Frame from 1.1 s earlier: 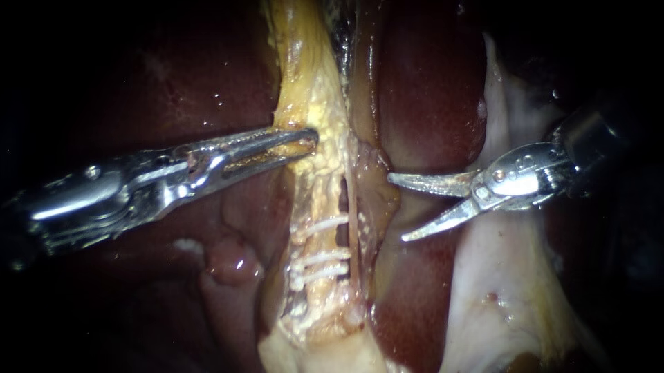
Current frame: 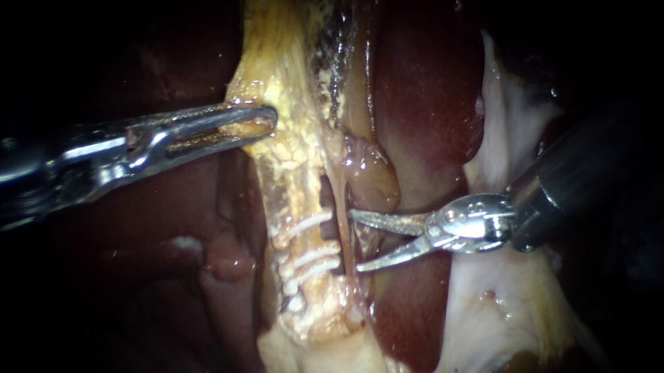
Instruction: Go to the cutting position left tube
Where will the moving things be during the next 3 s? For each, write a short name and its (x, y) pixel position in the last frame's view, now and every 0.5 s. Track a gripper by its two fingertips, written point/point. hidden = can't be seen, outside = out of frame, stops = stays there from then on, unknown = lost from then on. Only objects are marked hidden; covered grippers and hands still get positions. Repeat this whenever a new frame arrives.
yellowish gallbladder with clipped duct: (290, 155) (285, 155) (280, 155) stops
left gripper: (275, 111)/(272, 127) (266, 112)/(262, 130) (258, 113)/(254, 133) (255, 111)/(250, 132) (253, 109)/(249, 130) (257, 109)/(253, 130) (260, 110)/(257, 130)
right gripper: (350, 212)/(356, 269) (329, 218)/(332, 269) (312, 225)/(310, 270) (301, 233)/(292, 279) (282, 241)/(274, 286) (261, 247)/(263, 288) (240, 253)/(252, 290)

